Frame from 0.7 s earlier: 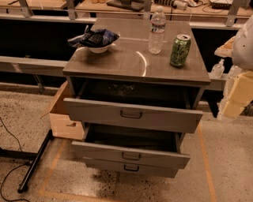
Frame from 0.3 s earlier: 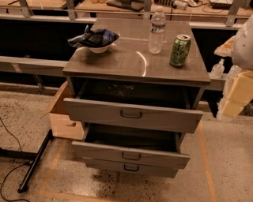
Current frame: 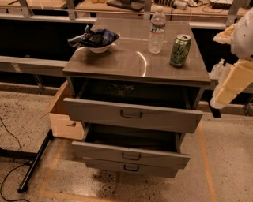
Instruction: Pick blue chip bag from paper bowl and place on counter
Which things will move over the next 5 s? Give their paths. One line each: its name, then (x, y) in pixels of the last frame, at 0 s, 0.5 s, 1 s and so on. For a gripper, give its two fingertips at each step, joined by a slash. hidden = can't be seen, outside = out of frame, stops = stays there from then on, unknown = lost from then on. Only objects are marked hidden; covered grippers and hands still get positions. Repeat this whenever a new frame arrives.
robot gripper: (214, 39)/(214, 105) (212, 14)/(199, 81) (198, 3)/(182, 62) (179, 0)/(165, 51) (163, 0)/(151, 53) (147, 0)/(136, 56) (131, 2)/(124, 58) (117, 6)/(113, 59) (108, 7)/(105, 57) (102, 8)/(98, 53) (99, 13)/(96, 46)

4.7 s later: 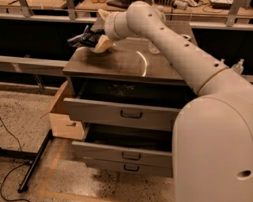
blue chip bag: (95, 38) (95, 34) (95, 30) (98, 25) (108, 20) (117, 15) (132, 17) (140, 29) (140, 40) (141, 46) (132, 54)
robot gripper: (100, 11)/(96, 51) (99, 15)/(96, 43) (98, 19)/(96, 35) (101, 20)/(99, 28) (111, 14)/(108, 22) (121, 9)/(118, 17) (137, 11)/(133, 19) (144, 22)/(140, 31) (144, 34)/(141, 42) (138, 37)/(134, 53) (149, 31)/(136, 66)

